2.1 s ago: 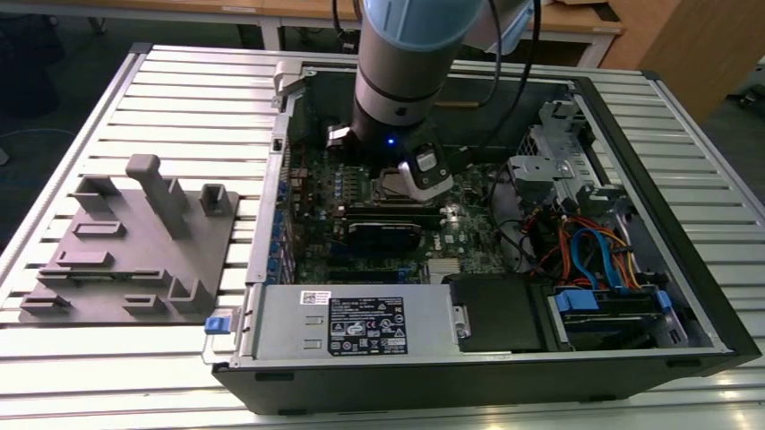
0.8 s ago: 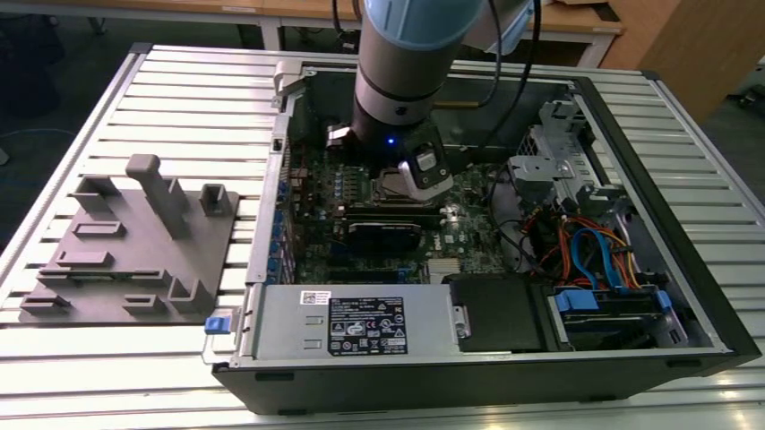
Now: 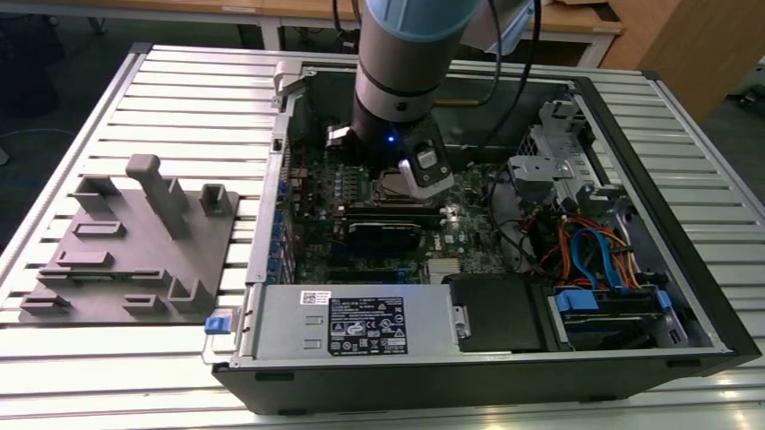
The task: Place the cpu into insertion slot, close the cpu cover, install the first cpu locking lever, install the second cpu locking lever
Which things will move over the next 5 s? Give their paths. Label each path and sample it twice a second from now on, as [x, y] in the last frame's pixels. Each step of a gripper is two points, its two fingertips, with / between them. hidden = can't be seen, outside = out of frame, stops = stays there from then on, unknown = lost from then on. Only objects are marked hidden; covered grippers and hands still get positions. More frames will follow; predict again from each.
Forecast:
gripper: [374, 181]/[374, 181] [375, 187]/[374, 187] [380, 190]/[380, 190] [390, 190]/[389, 190] [398, 190]/[398, 190] [398, 190]/[398, 190] [392, 191]/[392, 191] [392, 195]/[392, 194] [391, 198]/[391, 198] [386, 200]/[385, 200] [383, 202]/[382, 202]

